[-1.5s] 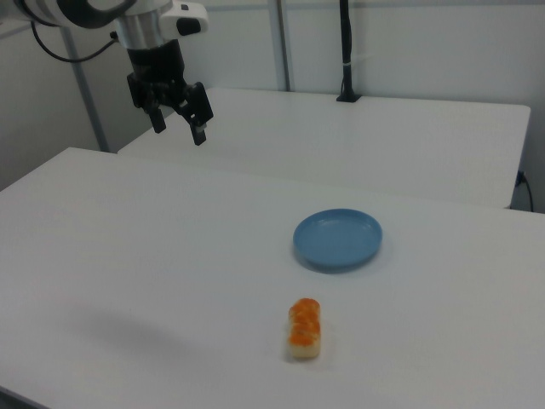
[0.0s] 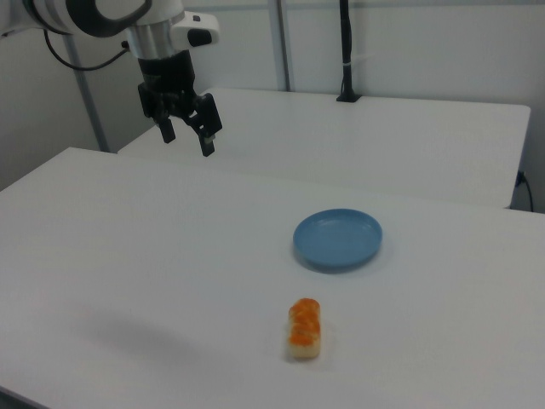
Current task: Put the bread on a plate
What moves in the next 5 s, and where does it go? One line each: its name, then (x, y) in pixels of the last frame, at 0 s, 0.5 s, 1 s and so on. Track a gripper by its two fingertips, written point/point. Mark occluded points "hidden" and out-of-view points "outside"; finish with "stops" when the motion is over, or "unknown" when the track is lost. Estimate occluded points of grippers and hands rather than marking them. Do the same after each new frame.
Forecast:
orange-topped bread: (304, 328) (304, 328) (304, 328) (304, 328) (304, 328) (305, 329) (305, 315) (302, 280) (300, 245) (302, 222) (316, 225)
gripper: (210, 154)/(175, 142) (224, 193)/(181, 184) (274, 253)/(231, 243) (303, 299)/(259, 293) (319, 318)/(275, 314) (327, 329)/(284, 325) (322, 335)/(299, 333) (328, 299)/(305, 296) (307, 230)/(287, 224) (314, 230)/(298, 223) (331, 222)/(318, 214)

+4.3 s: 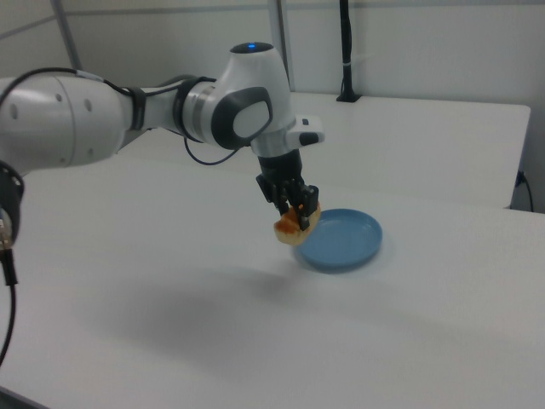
orange-topped bread: (298, 222) (312, 224) (325, 227) (336, 230) (335, 231) stops
gripper: (306, 228)/(290, 222) (326, 224)/(312, 217) (341, 231)/(329, 222) (344, 239)/(329, 228) (349, 232)/(325, 215) (316, 173)/(288, 160) (234, 131)/(202, 119) (192, 134)/(158, 124) (198, 141)/(160, 134) (201, 147)/(165, 138) (204, 148)/(168, 138)

